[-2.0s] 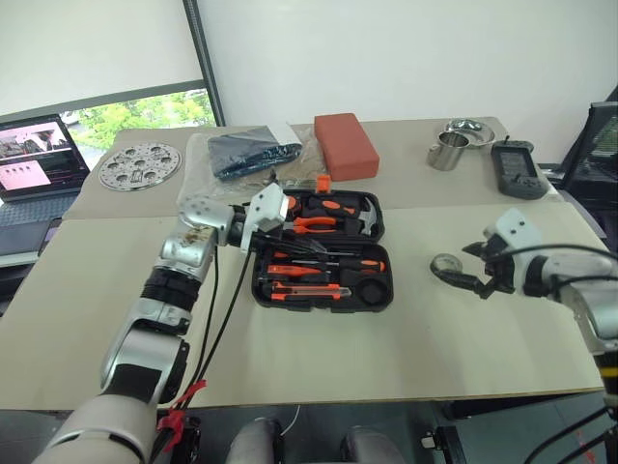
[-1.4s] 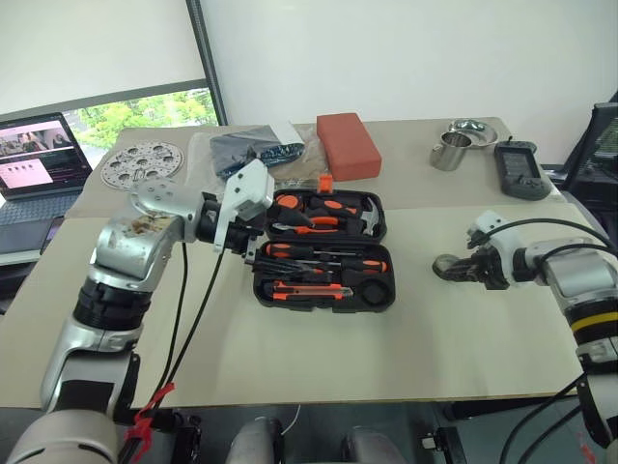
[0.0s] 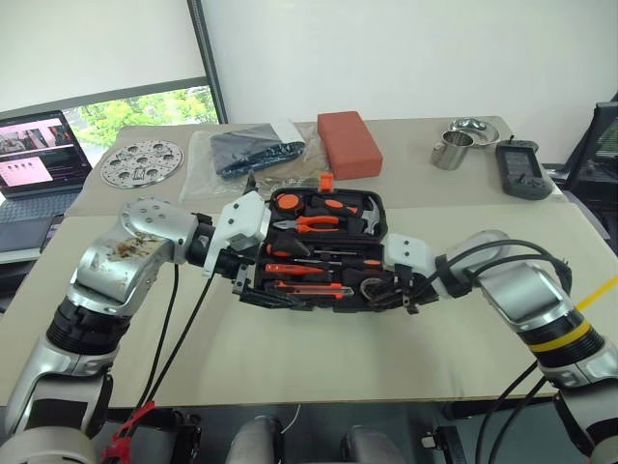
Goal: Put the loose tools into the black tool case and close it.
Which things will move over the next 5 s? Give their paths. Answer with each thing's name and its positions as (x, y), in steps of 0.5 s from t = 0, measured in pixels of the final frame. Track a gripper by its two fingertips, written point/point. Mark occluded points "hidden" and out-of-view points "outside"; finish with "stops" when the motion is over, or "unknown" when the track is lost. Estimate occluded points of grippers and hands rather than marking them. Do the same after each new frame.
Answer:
black tool case: (324, 251) (324, 251) (324, 251) (324, 251) (324, 251) (324, 251) (324, 251) (321, 252) (315, 256) stops
roll of black tape: (374, 289) (373, 291) (373, 291) (373, 292) (373, 292) (373, 292) (373, 292) (370, 294) (364, 299) (363, 299) (358, 300)
left gripper: (311, 253)/(306, 304) (299, 240)/(295, 278) (284, 223)/(281, 245) (269, 206)/(267, 212) (276, 212)/(274, 217) (277, 212)/(275, 218) (280, 209)/(279, 215) (286, 209)/(285, 215) (274, 208)/(273, 214) (273, 216)/(272, 221) (271, 217)/(270, 222)
right gripper: (370, 289)/(367, 304) (371, 263)/(370, 282) (374, 235)/(374, 247) (378, 207)/(378, 213) (373, 211)/(373, 217) (375, 209)/(375, 215) (379, 213)/(379, 218) (377, 213)/(377, 218) (374, 216)/(374, 221) stops

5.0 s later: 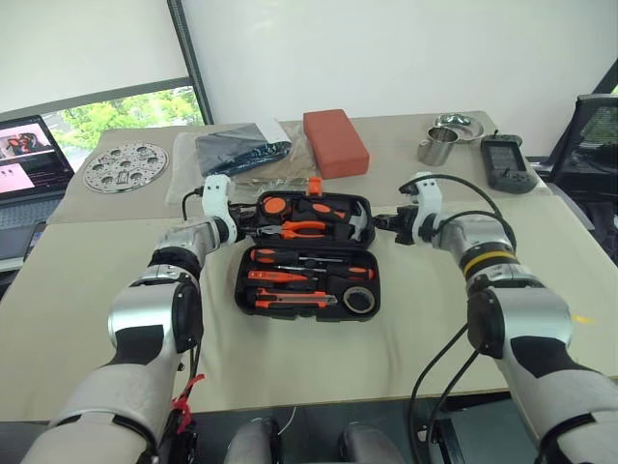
black tool case: (310, 257) (304, 242) (303, 239) (304, 244) (301, 245) (298, 244) (302, 247) (297, 277) (292, 283) (289, 279) (283, 260)
roll of black tape: (358, 300) (348, 300) (340, 306) (341, 309) (339, 309) (337, 307) (341, 309) hidden hidden hidden hidden
left gripper: (271, 217)/(270, 222) (254, 195)/(255, 201) (253, 185)/(254, 192) (255, 191)/(256, 197) (252, 194)/(253, 200) (248, 193)/(249, 199) (243, 196)/(245, 203) (222, 232)/(225, 268) (203, 224)/(213, 259) (254, 210)/(260, 248) (253, 227)/(257, 263)
right gripper: (371, 218)/(371, 224) (376, 212)/(376, 217) (373, 214)/(373, 219) (396, 203)/(385, 216) (381, 223)/(368, 233) (376, 218)/(374, 222) (382, 223)/(380, 229) (395, 272)/(391, 292) (384, 311)/(376, 344) (341, 321)/(337, 331) (345, 272)/(342, 277)

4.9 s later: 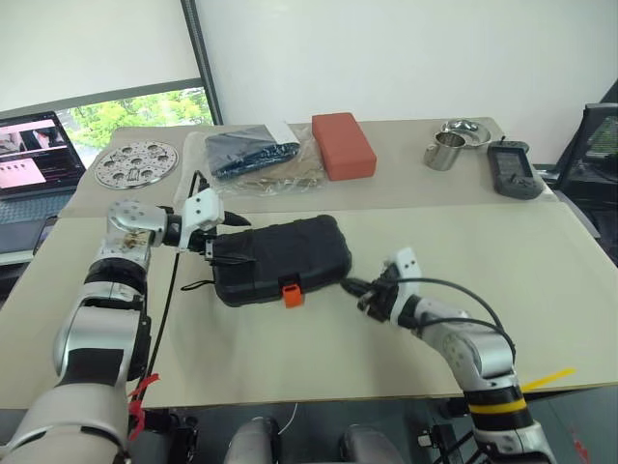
black tool case: (282, 260) (285, 259) (283, 259) (282, 259) (284, 252) (291, 239) stops
left gripper: (252, 224)/(256, 260) (258, 240)/(261, 276) (261, 236)/(267, 269) (262, 233)/(270, 265) (260, 227)/(270, 259) (258, 222)/(270, 253) (263, 221)/(277, 248) (268, 220)/(281, 247) stops
right gripper: (342, 279)/(340, 284) (356, 242)/(352, 247) (302, 287)/(297, 291) (285, 300)/(281, 304) (291, 287)/(288, 292) (306, 271)/(303, 275) (308, 269)/(305, 273) (301, 271)/(297, 276) stops

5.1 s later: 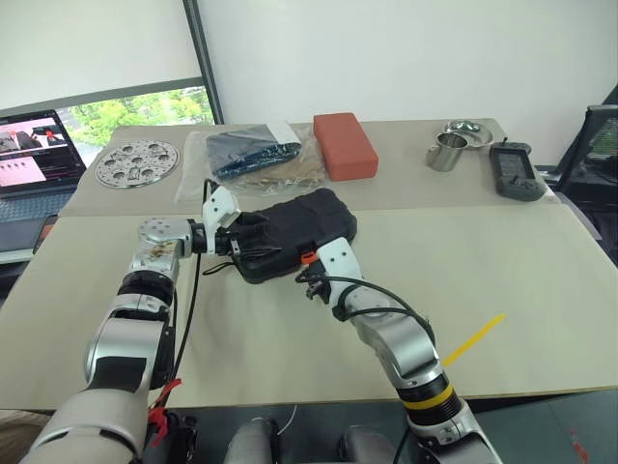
right gripper: (300, 274)/(296, 278) (302, 273)/(298, 278) (304, 269)/(300, 274) (309, 263)/(306, 268) (317, 270)/(315, 276) (312, 262)/(309, 267) (319, 263)/(316, 267) (319, 266)/(316, 270) (315, 265)/(312, 269) stops

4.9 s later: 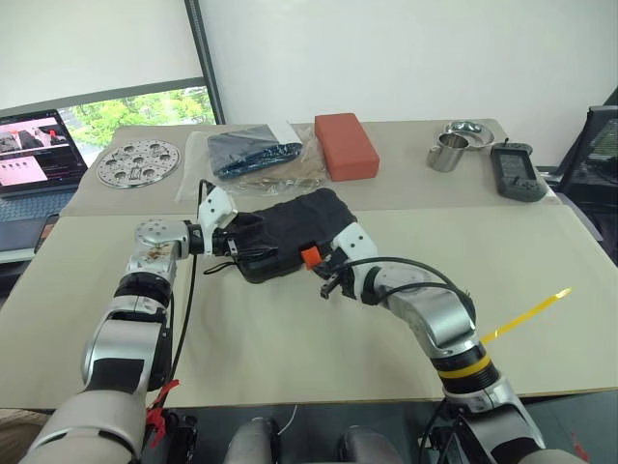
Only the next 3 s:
left gripper: (265, 218)/(278, 248) (265, 218)/(278, 248) (264, 218)/(277, 248) (264, 218)/(277, 248) (264, 218)/(277, 248) (262, 219)/(275, 249) (247, 217)/(266, 244)
right gripper: (315, 263)/(312, 268) (315, 261)/(312, 266) (311, 254)/(308, 258) (306, 242)/(303, 246) (313, 253)/(310, 258) (307, 248)/(304, 253) (346, 259)/(339, 266)

